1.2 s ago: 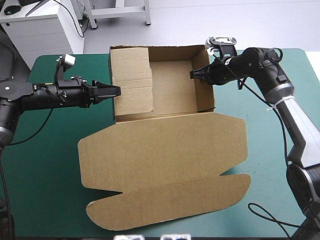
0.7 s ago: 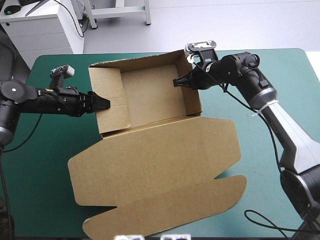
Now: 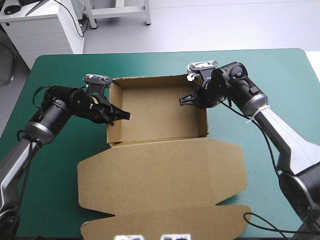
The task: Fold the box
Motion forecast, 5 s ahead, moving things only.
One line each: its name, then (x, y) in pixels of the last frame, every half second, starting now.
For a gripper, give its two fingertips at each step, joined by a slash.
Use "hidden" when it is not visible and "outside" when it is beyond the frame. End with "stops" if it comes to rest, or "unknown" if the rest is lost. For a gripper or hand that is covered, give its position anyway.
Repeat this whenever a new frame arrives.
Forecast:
brown cardboard box: (162, 161) (163, 169) (162, 171) (161, 172) (161, 172) (162, 172) (162, 172) (162, 172) (173, 169) (205, 159) (255, 146)
left gripper: (130, 115)/(118, 122) (138, 122)/(123, 128) (140, 122)/(126, 128) (140, 126)/(125, 131) (137, 113)/(122, 118) (130, 109)/(116, 112) (108, 143)/(95, 135) (86, 178)/(75, 157) (86, 204)/(76, 180) (90, 217)/(81, 194) (90, 217)/(81, 194)
right gripper: (179, 101)/(197, 106) (180, 113)/(198, 118) (179, 115)/(197, 120) (178, 115)/(195, 120) (178, 104)/(194, 110) (178, 97)/(194, 103) (178, 105)/(194, 111) (179, 113)/(195, 120) (186, 110)/(204, 116) (220, 99)/(240, 107) (275, 85)/(297, 98)

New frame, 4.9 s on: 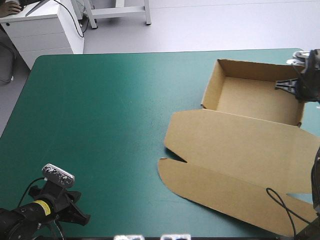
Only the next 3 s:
brown cardboard box: (250, 145) (271, 148) (278, 149) stops
right gripper: (275, 85)/(297, 98) outside outside outside (273, 151)/(293, 145) (262, 211)/(282, 198) (259, 218)/(279, 203)

